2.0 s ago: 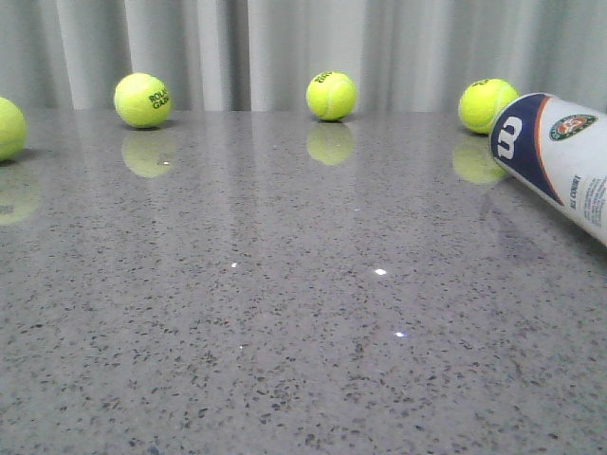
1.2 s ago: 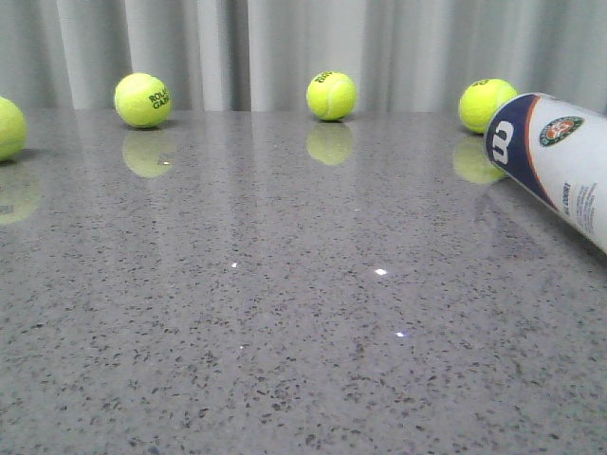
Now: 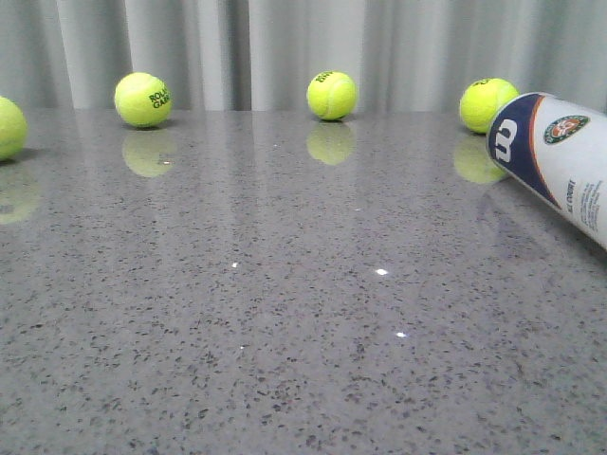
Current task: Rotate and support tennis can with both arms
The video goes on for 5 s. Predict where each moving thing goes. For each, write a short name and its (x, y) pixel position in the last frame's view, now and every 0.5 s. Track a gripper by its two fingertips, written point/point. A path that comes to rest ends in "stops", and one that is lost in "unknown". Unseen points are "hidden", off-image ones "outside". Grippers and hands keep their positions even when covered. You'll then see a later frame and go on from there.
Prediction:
white and blue tennis ball can: (581, 162) (584, 161) (584, 162) (546, 137) (451, 72) (391, 113) (386, 138) (382, 165) (381, 165) (382, 168) (384, 172)
robot's right gripper: outside outside (589, 128)/outside (570, 162)/outside (457, 49)/(494, 49) (398, 129)/(390, 101) (402, 158)/(393, 129) (405, 162)/(393, 125) (398, 140)/(387, 104) (402, 56)/(402, 54) (405, 52)/(405, 52)

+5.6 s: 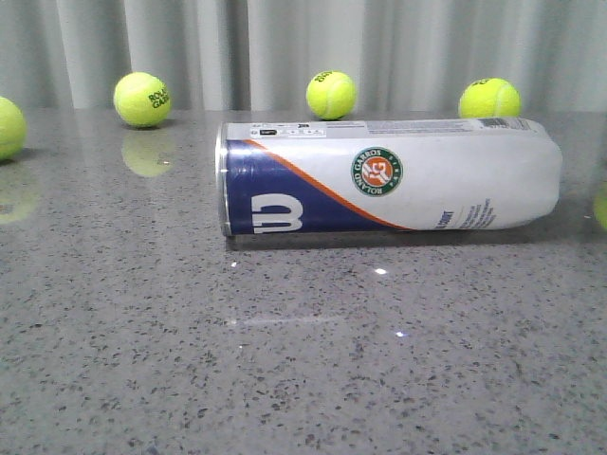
white and blue tennis ball can: (387, 176) (383, 173) (389, 183) (394, 188) (392, 186) (389, 182) (386, 177) (383, 173) (390, 170) (373, 128) (398, 0)
robot's left gripper: outside outside outside outside outside outside/(10, 82) (111, 170)/(132, 93) (237, 175)/(258, 108) (301, 147)/(305, 131) (298, 83)/(300, 74) outside

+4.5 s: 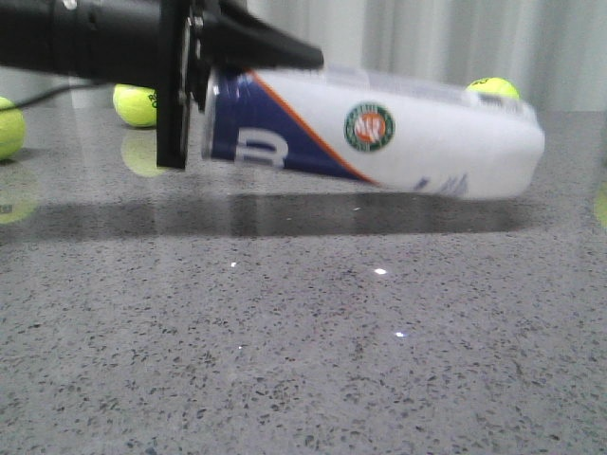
white and blue tennis ball can: (373, 128) (398, 0) (236, 0) (188, 22) (167, 50) (164, 75) (193, 83) (227, 83) stops
robot's left gripper: (298, 83)/(300, 74) outside outside outside outside outside outside outside outside outside outside

